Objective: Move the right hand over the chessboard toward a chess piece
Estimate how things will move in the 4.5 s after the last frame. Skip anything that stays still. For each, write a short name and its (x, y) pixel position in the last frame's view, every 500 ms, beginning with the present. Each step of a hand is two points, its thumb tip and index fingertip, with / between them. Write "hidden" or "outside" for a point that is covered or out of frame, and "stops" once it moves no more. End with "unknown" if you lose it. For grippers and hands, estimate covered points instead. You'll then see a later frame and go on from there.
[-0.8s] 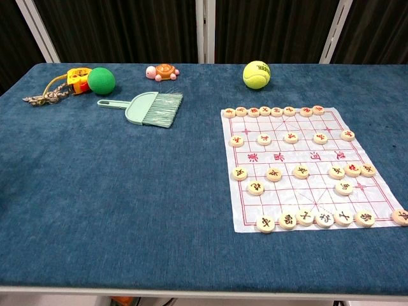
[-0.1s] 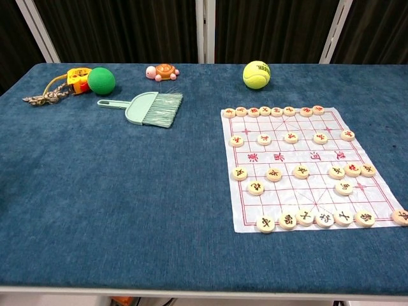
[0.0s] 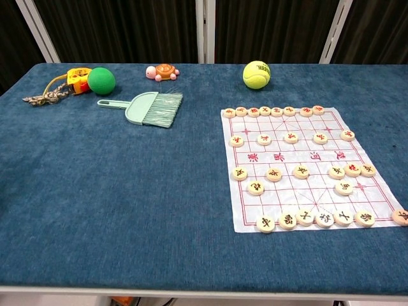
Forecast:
wooden chess piece with black character: (256, 187) (256, 187) (256, 187) (256, 187) (256, 187) (257, 190) (258, 182) (257, 176) stops
right robot hand: outside (407, 143)/(374, 92) (327, 175)/(294, 134) (275, 197)/(246, 167) (270, 199)/(248, 178) (267, 197)/(251, 182) (266, 188)/(252, 174) (265, 182)/(250, 166) (268, 175)/(248, 152) (284, 150)/(252, 103)

